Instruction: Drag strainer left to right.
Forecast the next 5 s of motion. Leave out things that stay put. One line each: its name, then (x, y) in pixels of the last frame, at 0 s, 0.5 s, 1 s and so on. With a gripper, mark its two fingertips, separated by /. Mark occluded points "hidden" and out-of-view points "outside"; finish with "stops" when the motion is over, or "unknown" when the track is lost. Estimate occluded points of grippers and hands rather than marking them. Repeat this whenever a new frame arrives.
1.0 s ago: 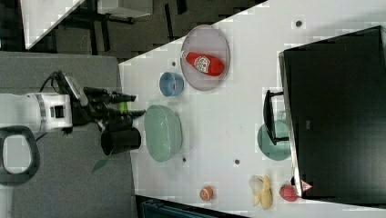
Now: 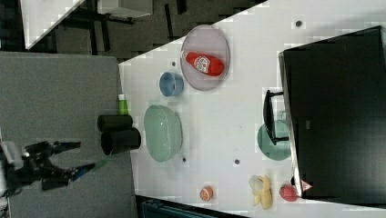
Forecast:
green oval strainer: (163, 133) (163, 133) (163, 133) (163, 133) (167, 134) (172, 134) (178, 134) (196, 130) (213, 127) (224, 125) (230, 124)
black robot gripper: (81, 145)/(96, 164) (107, 139)/(118, 160) (134, 133)/(139, 156) (156, 123)/(159, 144) (167, 123)/(172, 145) (176, 124)/(181, 148) (184, 124)/(187, 150) (204, 119)/(207, 147) (225, 114)/(228, 144) (238, 112)/(241, 142) (245, 112)/(248, 142)

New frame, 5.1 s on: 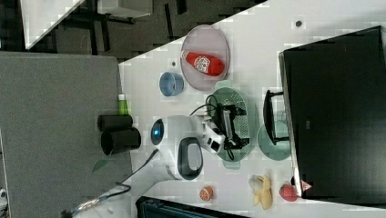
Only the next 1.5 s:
black robot gripper: (246, 112)/(249, 142) (208, 115)/(213, 143) (169, 122)/(176, 149) (128, 136)/(138, 166)

